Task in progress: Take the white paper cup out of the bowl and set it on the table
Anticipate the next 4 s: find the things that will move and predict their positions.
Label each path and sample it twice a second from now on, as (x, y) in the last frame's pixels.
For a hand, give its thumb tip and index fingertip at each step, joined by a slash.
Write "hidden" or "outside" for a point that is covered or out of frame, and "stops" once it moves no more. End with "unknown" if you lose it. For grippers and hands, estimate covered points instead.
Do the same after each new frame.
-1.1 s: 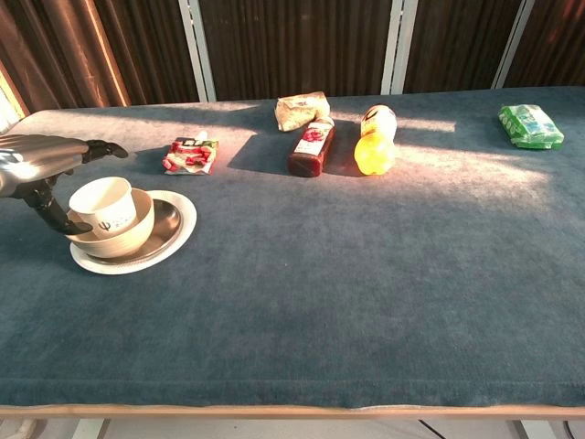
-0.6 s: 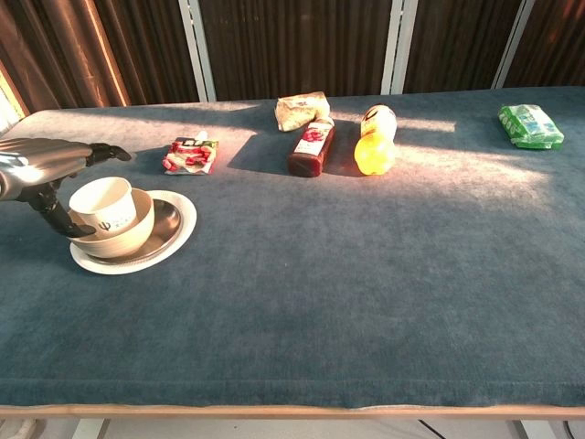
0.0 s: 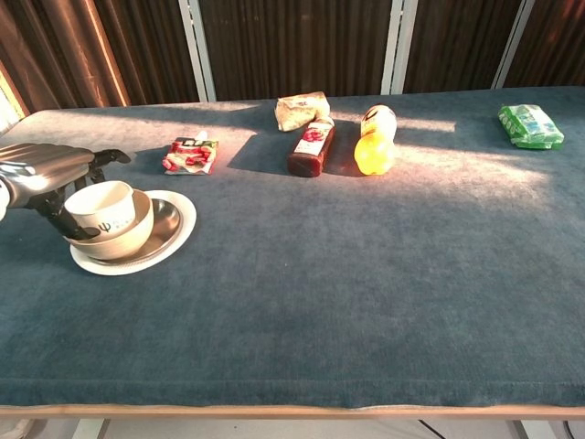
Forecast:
white paper cup: (105, 215) (93, 198) (24, 205) (5, 242) (45, 270) (78, 284) stops
silver and black robot hand: (99, 232)/(130, 161) (89, 212)/(115, 158) outside (0, 273)/(27, 195) (36, 289)/(70, 215) (63, 304)/(107, 221) (55, 304)/(105, 203) outside outside

